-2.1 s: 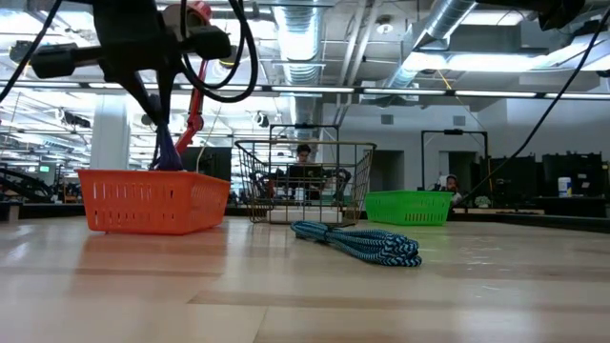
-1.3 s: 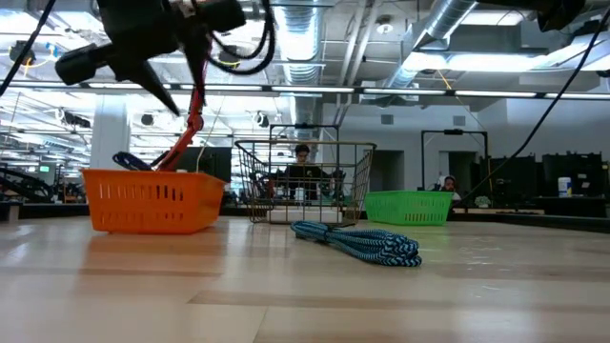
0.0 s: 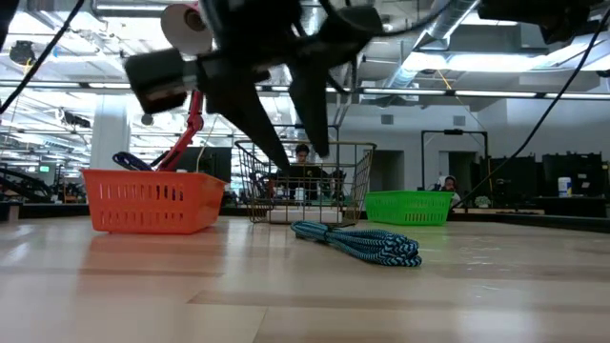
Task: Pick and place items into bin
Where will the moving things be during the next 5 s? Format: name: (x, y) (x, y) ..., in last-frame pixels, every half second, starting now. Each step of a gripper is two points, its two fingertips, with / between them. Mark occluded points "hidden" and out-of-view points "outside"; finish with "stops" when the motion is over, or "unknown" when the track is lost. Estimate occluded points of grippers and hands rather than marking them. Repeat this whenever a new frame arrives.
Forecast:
teal and black braided cable bundle: (357, 244) (357, 244) (356, 244) (350, 242) (348, 232) (332, 183) (258, 137) (208, 101) (177, 116) (153, 161) (154, 186)
robot's left gripper: (326, 153)/(294, 167) (342, 191)/(308, 201) (358, 194)/(326, 205) (363, 239)/(330, 249) (347, 245)/(340, 247) (328, 179)/(327, 179) (227, 142)/(227, 142) (222, 86)/(222, 86) (171, 120)/(171, 120) (154, 158)/(152, 159) (165, 159)/(145, 165)
robot's right gripper: (483, 1)/(480, 14) (486, 1)/(482, 13) (488, 0)/(483, 13) (488, 7)/(483, 19) (488, 9)/(483, 21) (488, 9)/(483, 21) (488, 9)/(483, 21) (487, 9)/(483, 21) (487, 8)/(483, 20) (483, 8)/(479, 20) (475, 15)/(472, 26)

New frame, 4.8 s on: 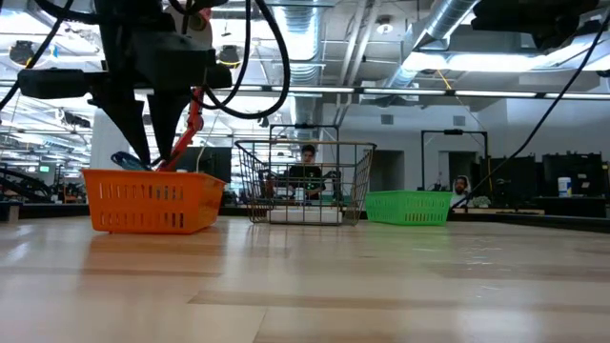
robot's left gripper: (163, 161)/(148, 165) (183, 89)/(163, 89) outside outside outside (128, 0)/outside outside outside outside (141, 26)/(126, 12) (155, 54)/(147, 42)
robot's right gripper: (475, 14)/(473, 25) (476, 14)/(473, 25) outside outside outside outside outside outside outside (583, 28)/(553, 43) (500, 81)/(489, 90)

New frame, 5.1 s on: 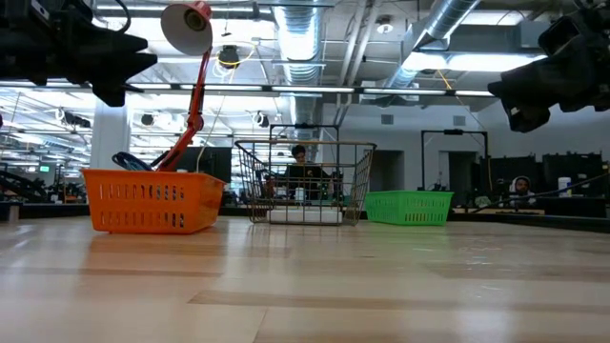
robot's left gripper: (155, 57)/(147, 45) (155, 72)/(147, 63) stops

